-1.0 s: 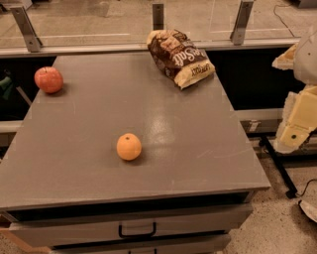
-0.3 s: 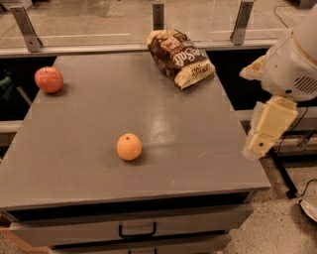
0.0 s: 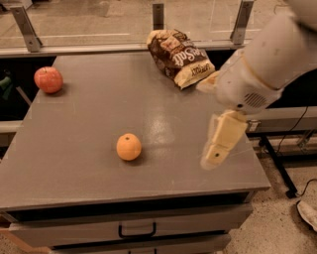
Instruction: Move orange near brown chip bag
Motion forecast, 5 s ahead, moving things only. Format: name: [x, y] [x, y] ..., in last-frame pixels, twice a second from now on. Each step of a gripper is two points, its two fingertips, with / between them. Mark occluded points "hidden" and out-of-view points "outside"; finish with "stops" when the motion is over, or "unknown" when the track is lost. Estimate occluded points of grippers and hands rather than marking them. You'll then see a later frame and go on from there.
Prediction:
orange: [129, 147] [129, 147] [129, 147] [129, 146] [131, 144] [141, 125] [140, 123] [161, 104] [185, 90] [195, 85] [196, 82]
robot gripper: [207, 166]/[198, 87] [161, 176]/[157, 103] [129, 184]/[130, 117] [116, 173]/[120, 127] [118, 154]/[121, 133] [127, 133]/[130, 115] [125, 130]/[129, 112] [147, 112]/[151, 93] [172, 96]/[176, 79] [182, 90]/[182, 76] [183, 87]/[184, 73]

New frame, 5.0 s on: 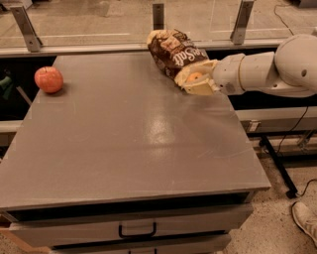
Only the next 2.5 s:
orange: [196, 82] [196, 79] [193, 84] [192, 89] stops
robot gripper: [183, 87]/[184, 73] [183, 84]/[185, 71] [179, 92]/[191, 67] [176, 102]/[201, 62] [176, 105]/[209, 59] [209, 93]/[244, 28]

